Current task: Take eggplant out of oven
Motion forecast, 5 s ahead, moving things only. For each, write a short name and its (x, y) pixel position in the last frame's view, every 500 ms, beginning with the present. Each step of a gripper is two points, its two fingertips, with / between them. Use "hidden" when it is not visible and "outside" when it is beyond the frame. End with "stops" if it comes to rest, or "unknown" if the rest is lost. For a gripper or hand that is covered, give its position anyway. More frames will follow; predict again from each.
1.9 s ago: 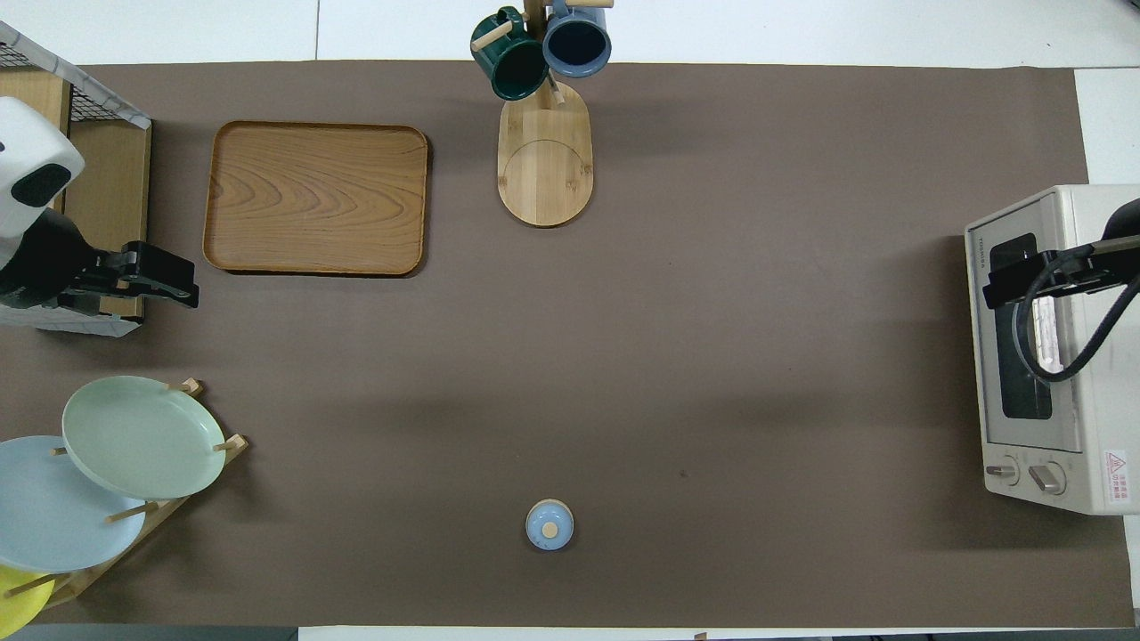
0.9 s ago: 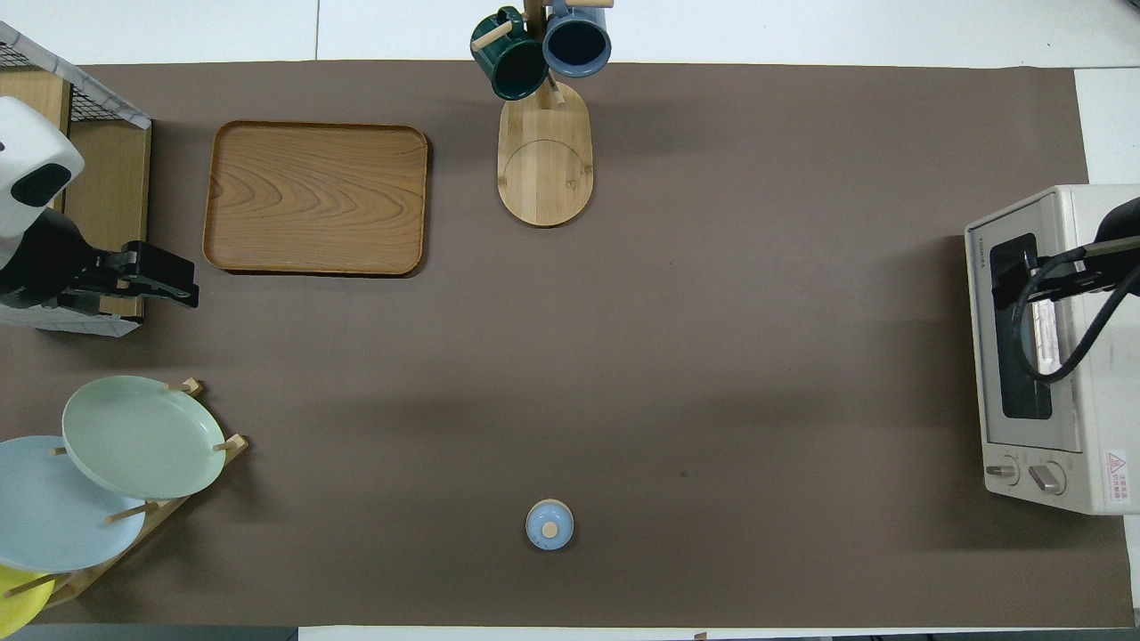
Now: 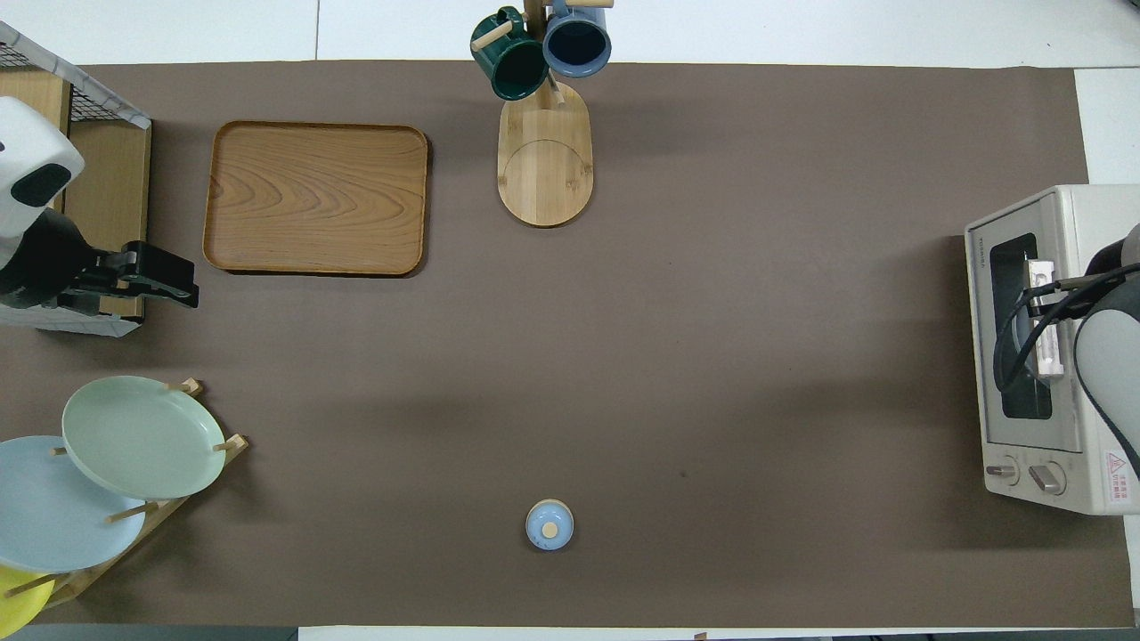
toaster oven door: (1022, 324) (1022, 324) (1022, 324) (996, 326) (958, 330) (924, 333) stops
robot's right gripper: (1045, 316)/(1044, 316) (1048, 330)/(1047, 330) (1049, 331)/(1048, 331) (1000, 331)/(1000, 331) (908, 319)/(907, 320) (855, 321)/(854, 321) (852, 322)/(851, 322) (809, 317)/(809, 317) (892, 314)/(849, 315) (965, 334)/(921, 332) (945, 340)/(941, 340)

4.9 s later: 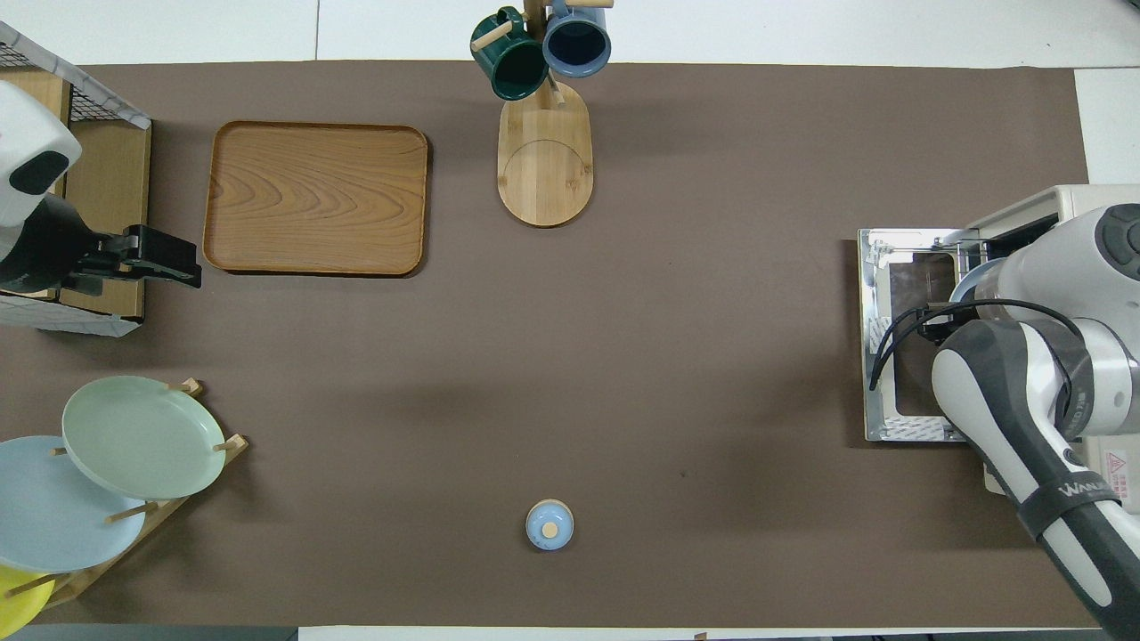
light blue plate: (1010, 322) hidden hidden (627, 348) (558, 350) stops
dark purple eggplant: hidden hidden hidden (639, 347) (577, 345) hidden hidden (574, 353) stops
robot's left gripper: (190, 274)/(96, 282) (195, 275)/(102, 282) (195, 273)/(102, 277) (192, 268)/(99, 270) (194, 267)/(101, 269) (209, 268)/(119, 271) (319, 293)/(237, 288) (493, 313)/(418, 325) (564, 346)/(498, 365) (593, 356)/(533, 380) (598, 353)/(544, 379)
robot's right gripper: (947, 340)/(937, 340) (887, 329)/(885, 329) (723, 343)/(721, 343) (539, 368)/(537, 368) (497, 359)/(489, 359) (611, 315)/(579, 315) (788, 311)/(788, 312) (824, 343)/(823, 343) (847, 338)/(847, 338) (853, 336)/(853, 336) (893, 312)/(892, 313)

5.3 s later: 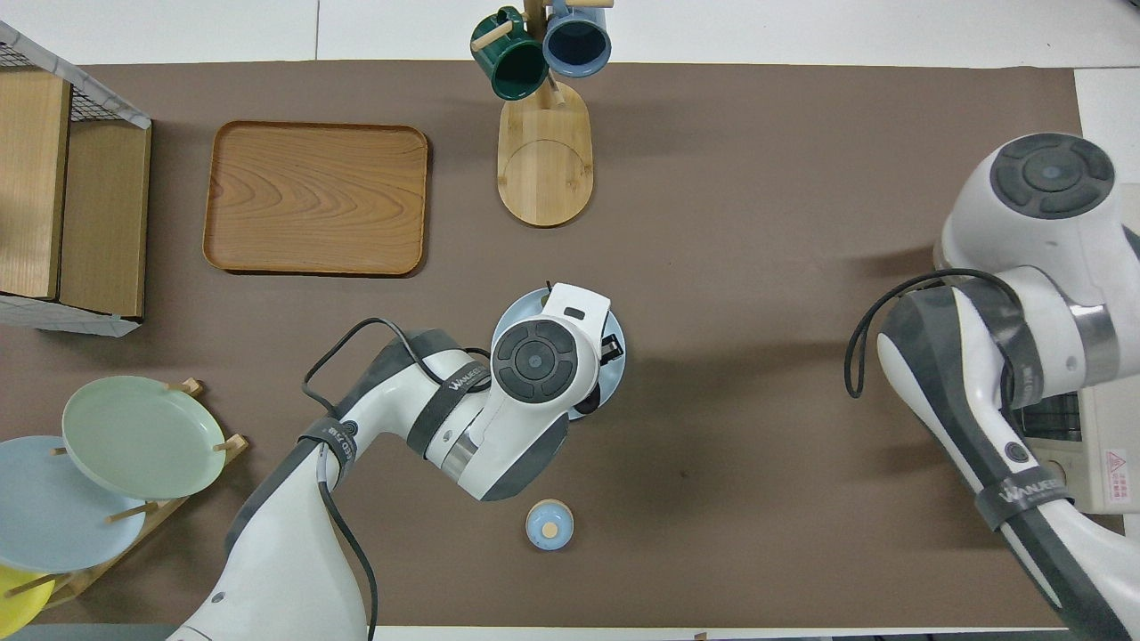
dark purple eggplant: (574, 353) (567, 337) (495, 276) (378, 201) (326, 170) (321, 166) (322, 176) stops
robot's left gripper: (598, 354)/(549, 379) (587, 357)/(564, 369) (507, 273)/(481, 286) (350, 207)/(322, 215) (331, 180)/(306, 185) (336, 175)/(312, 179) (336, 187)/(313, 190) (336, 173)/(275, 179) (260, 168)/(182, 179) (203, 245)/(109, 256) (220, 310)/(128, 319)
robot's right gripper: (947, 306)/(946, 306) (1017, 305)/(1016, 305) (1024, 303)/(1023, 303) (1000, 294)/(948, 303) (1034, 284)/(948, 299) (1040, 286)/(952, 302) (1056, 286)/(967, 299) (1058, 282)/(969, 296) stops

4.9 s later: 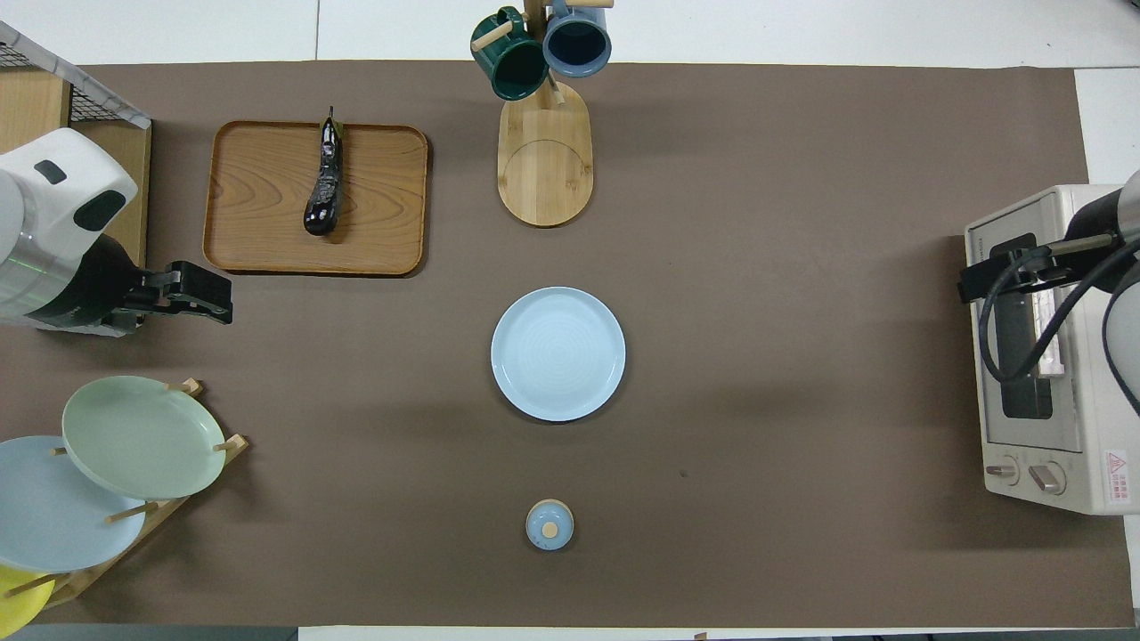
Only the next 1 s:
robot's left gripper: (222, 310)/(131, 319) (179, 296)/(81, 307) (186, 294)/(88, 305)

